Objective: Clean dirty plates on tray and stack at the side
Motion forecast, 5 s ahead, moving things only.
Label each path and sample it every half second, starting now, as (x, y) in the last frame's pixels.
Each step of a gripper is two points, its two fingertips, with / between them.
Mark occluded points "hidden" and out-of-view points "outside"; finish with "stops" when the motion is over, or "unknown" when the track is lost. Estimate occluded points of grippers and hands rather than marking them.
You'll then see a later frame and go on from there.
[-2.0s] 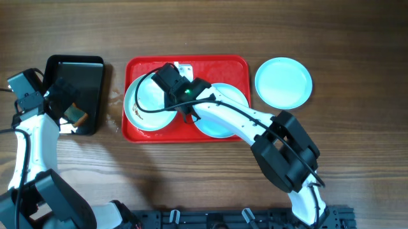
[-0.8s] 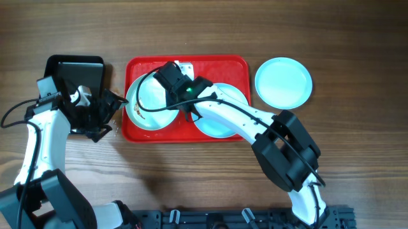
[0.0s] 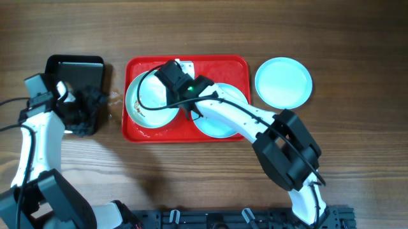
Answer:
green and orange sponge: hidden (75, 115) (75, 116) (75, 115) (76, 114) (74, 108) (57, 82) (54, 61) (52, 65) (59, 79) (57, 76)
robot's left gripper: (93, 118)/(109, 95) (52, 123)/(66, 100) (54, 122)/(73, 101) (60, 116)/(82, 101) (72, 109)/(72, 109) (72, 104)/(72, 104) (49, 74)/(49, 74) (55, 59)/(55, 59) (50, 58)/(50, 58) (52, 58)/(52, 58) (62, 59)/(62, 59)

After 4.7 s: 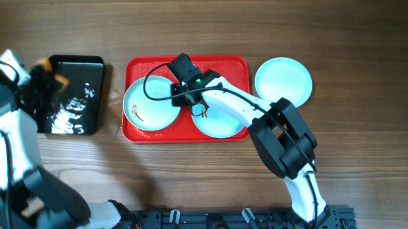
green and orange sponge: (52, 75) (59, 76) (62, 81) (80, 83) (116, 81) (128, 91) (140, 100) (145, 99) (144, 101) (143, 98) (144, 93)
light blue plate: (152, 103) (152, 103) (152, 103) (151, 105) (152, 106) (156, 103) (160, 101) (162, 99) (161, 99) (166, 90) (180, 50)
robot's left gripper: (51, 73)/(52, 73) (70, 86)/(70, 86) (72, 90)/(72, 90) (59, 74)/(59, 74) (145, 88)/(145, 88) (160, 101)/(160, 101) (157, 101)/(157, 100) (133, 100)/(133, 100) (154, 100)/(154, 100) (124, 77)/(124, 77) (141, 88)/(141, 88)
robot's right gripper: (179, 98)/(179, 98) (179, 98)/(179, 98) (179, 98)/(179, 98) (177, 100)/(177, 100) (186, 100)/(186, 100) (190, 98)/(190, 98) (189, 97)/(190, 97) (187, 99)/(187, 99) (188, 97)/(189, 97) (188, 96)/(188, 96) (222, 27)/(223, 27)

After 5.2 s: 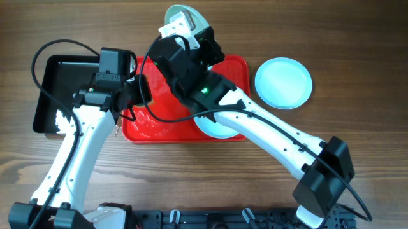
green and orange sponge: (144, 92) (144, 93) (146, 95) (146, 95) (146, 95) (146, 95) (146, 95) (146, 95) (147, 94) (161, 102) (167, 106)
light blue plate: (188, 28) (224, 50) (287, 74) (284, 81) stops
light blue plate: (221, 111) (221, 111) (221, 111) (221, 111) (213, 107) (203, 103) (195, 101) (191, 101) (187, 102) (174, 103) (173, 103)
robot's left gripper: (141, 88)/(141, 88) (141, 88)/(142, 88) (144, 91)/(144, 91) (144, 91)/(144, 91) (145, 91)/(145, 91) (145, 91)/(145, 91) (145, 90)/(145, 90) (145, 90)/(145, 90) (145, 89)/(145, 89) (160, 94)/(160, 94) (172, 101)/(172, 101)
robot's right gripper: (211, 29)/(211, 29) (260, 51)/(260, 51) (310, 86)/(313, 89) (237, 102)/(263, 111) (233, 120)/(251, 126) (235, 122)/(245, 127) (204, 121)/(212, 123) (218, 103)/(228, 106) (214, 110)/(215, 110) (200, 102)/(200, 102) (201, 103)/(201, 103)

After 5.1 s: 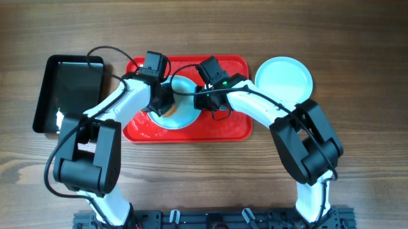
green and orange sponge: (167, 106) (161, 107) (155, 107) (145, 102) (149, 103) (151, 102) (154, 101) (155, 100) (156, 99) (138, 98) (109, 97)
light blue plate: (173, 102) (173, 103) (172, 104) (187, 86) (217, 53) (226, 50) (209, 69) (255, 65) (285, 73) (284, 82) (284, 82)
robot's left gripper: (163, 103)/(163, 103) (160, 87)/(160, 87) (166, 104)/(166, 104) (134, 93)/(134, 93) (145, 96)/(145, 95) (145, 95)/(145, 95) (149, 93)/(149, 93) (151, 91)/(151, 91) (152, 91)/(152, 91) (150, 81)/(150, 81) (70, 88)/(71, 86)
robot's right gripper: (201, 103)/(201, 103) (201, 104)/(201, 104) (201, 104)/(201, 104) (209, 92)/(209, 92) (243, 40)/(243, 40) (251, 37)/(251, 37) (238, 51)/(238, 51) (292, 55)/(292, 55) (309, 89)/(310, 90) (228, 81)/(253, 87) (189, 93)/(216, 93)

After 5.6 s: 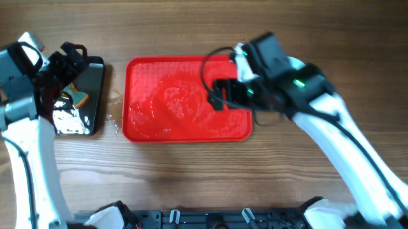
robot's left gripper: (63, 70)/(87, 50) (75, 79)/(98, 59) (75, 79)/(98, 59) (75, 79)/(98, 59) (75, 79)/(98, 59) (75, 79)/(98, 59) (75, 79)/(98, 59) (75, 79)/(98, 59) (75, 79)/(98, 59) (86, 111)/(109, 92) (123, 123)/(153, 124)
robot's right gripper: (209, 99)/(241, 97) (237, 127)/(272, 123) (246, 101)/(283, 95) (274, 124)/(302, 114) (266, 133)/(293, 117) (277, 121)/(309, 110) (290, 117)/(323, 115) (296, 116)/(331, 115) stops

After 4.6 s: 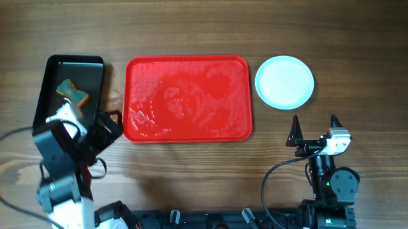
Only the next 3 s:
robot's left gripper: (96, 129)/(119, 112) (121, 122)/(153, 126) (116, 120)/(149, 126) (96, 124)/(129, 120) (95, 123)/(130, 121) stops

